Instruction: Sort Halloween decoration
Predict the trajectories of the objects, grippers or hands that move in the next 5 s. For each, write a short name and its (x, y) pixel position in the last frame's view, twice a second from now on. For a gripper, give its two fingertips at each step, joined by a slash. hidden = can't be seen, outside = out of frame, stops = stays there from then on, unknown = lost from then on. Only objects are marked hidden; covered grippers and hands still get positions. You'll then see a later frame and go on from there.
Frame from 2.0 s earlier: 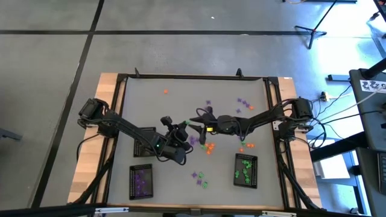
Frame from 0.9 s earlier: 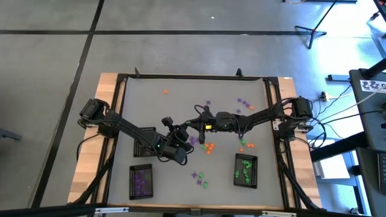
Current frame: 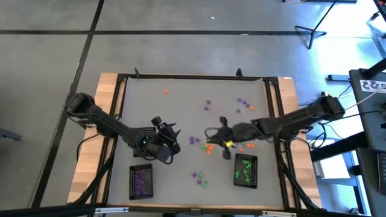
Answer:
robot's left gripper: (177, 124)/(181, 130) (187, 133)/(187, 140) (188, 125)/(189, 131) (188, 121)/(190, 128) (187, 114)/(190, 120) (171, 92)/(175, 95) (164, 90)/(168, 93) (163, 91)/(167, 94) (166, 93)/(167, 93) (176, 95)/(176, 95) (162, 123)/(162, 123)
robot's right gripper: (207, 141)/(207, 140) (227, 157)/(227, 156) (237, 161)/(237, 160) (239, 164)/(240, 160) (230, 148)/(233, 140) (218, 131)/(221, 123) (217, 133)/(219, 124) (217, 133)/(219, 125) (216, 134)/(219, 126) stops

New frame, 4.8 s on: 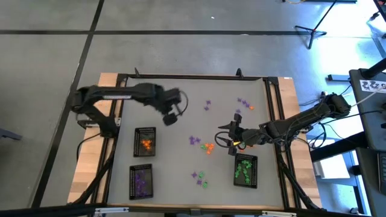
robot's left gripper: (169, 108)/(169, 108) (150, 142)/(150, 142) (145, 143)/(146, 146) (159, 129)/(159, 132) stops
robot's right gripper: (217, 137)/(218, 128) (216, 137)/(218, 128) (215, 137)/(217, 128) (215, 137)/(217, 128) (215, 136)/(217, 128) (219, 131)/(222, 122) (239, 136)/(243, 130) (239, 139)/(243, 134) (239, 134)/(240, 134) (225, 131)/(225, 131) (214, 135)/(215, 134)

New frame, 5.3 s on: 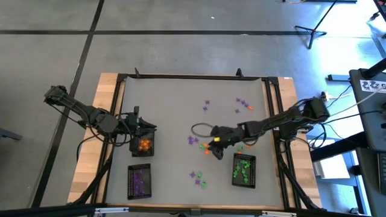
green toy decoration: (202, 147) hidden hidden hidden hidden hidden hidden hidden hidden (241, 177) (241, 177)
orange toy pumpkin: (205, 145) hidden hidden hidden hidden hidden hidden (196, 147) stops
robot's right gripper: (207, 149)/(209, 145) (200, 154)/(201, 149) (200, 148)/(201, 143) (200, 145)/(201, 140) (200, 143)/(201, 138) (196, 144)/(196, 144) (199, 156)/(200, 155) (234, 161)/(235, 160) (238, 169)/(241, 165) (241, 150)/(246, 143) (243, 143)/(246, 138)

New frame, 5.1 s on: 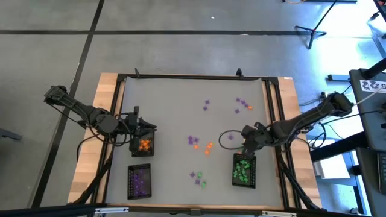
robot's right gripper: (243, 144)/(245, 139) (241, 150)/(243, 144) (241, 148)/(242, 144) (238, 141)/(238, 141) (241, 162)/(241, 162) (245, 169)/(247, 163) (242, 152)/(246, 146) (237, 152)/(240, 146) (237, 156)/(239, 149) (241, 153)/(242, 150) (235, 149)/(235, 149)

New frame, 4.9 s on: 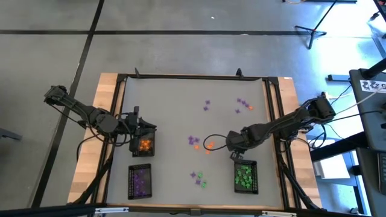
orange toy pumpkin: hidden (207, 149) (200, 145) (193, 149) (189, 146) (189, 145) (189, 145) (190, 145) hidden hidden (147, 148)
robot's left gripper: (157, 128)/(157, 130) (157, 128)/(157, 130) (157, 128)/(157, 130) (157, 127)/(157, 129) (173, 138)/(173, 141) (184, 142)/(184, 144) (188, 145)/(188, 147) (190, 146)/(190, 146) (185, 142)/(185, 142) (150, 131)/(150, 131) (149, 130)/(150, 132)
robot's right gripper: (237, 149)/(237, 148) (214, 148)/(214, 148) (201, 145)/(201, 145) (192, 151)/(192, 151) (188, 147)/(188, 147) (188, 147)/(188, 146) (188, 146)/(188, 146) (189, 146)/(189, 146) (189, 142)/(189, 139) (190, 143)/(191, 136) (190, 142)/(191, 134)

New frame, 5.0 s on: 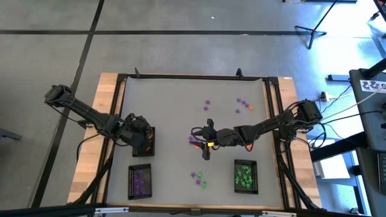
orange toy pumpkin: (248, 146) (248, 146) hidden hidden hidden (229, 134) (211, 136) (200, 136) (198, 135) (197, 134) (192, 132)
robot's left gripper: (149, 130)/(150, 132) (151, 131)/(152, 133) (170, 145)/(170, 148) (173, 150)/(173, 153) (176, 147)/(175, 150) (176, 147)/(175, 150) (184, 136)/(184, 139) (189, 132)/(190, 134) stops
robot's right gripper: (190, 142)/(191, 134) (209, 138)/(212, 132) (246, 143)/(250, 138) (249, 149)/(253, 144) (246, 141)/(246, 141) (228, 137)/(228, 136) (204, 137)/(204, 137) (200, 138)/(200, 138) (199, 138)/(199, 138) (197, 135)/(197, 135) (194, 132)/(194, 132)

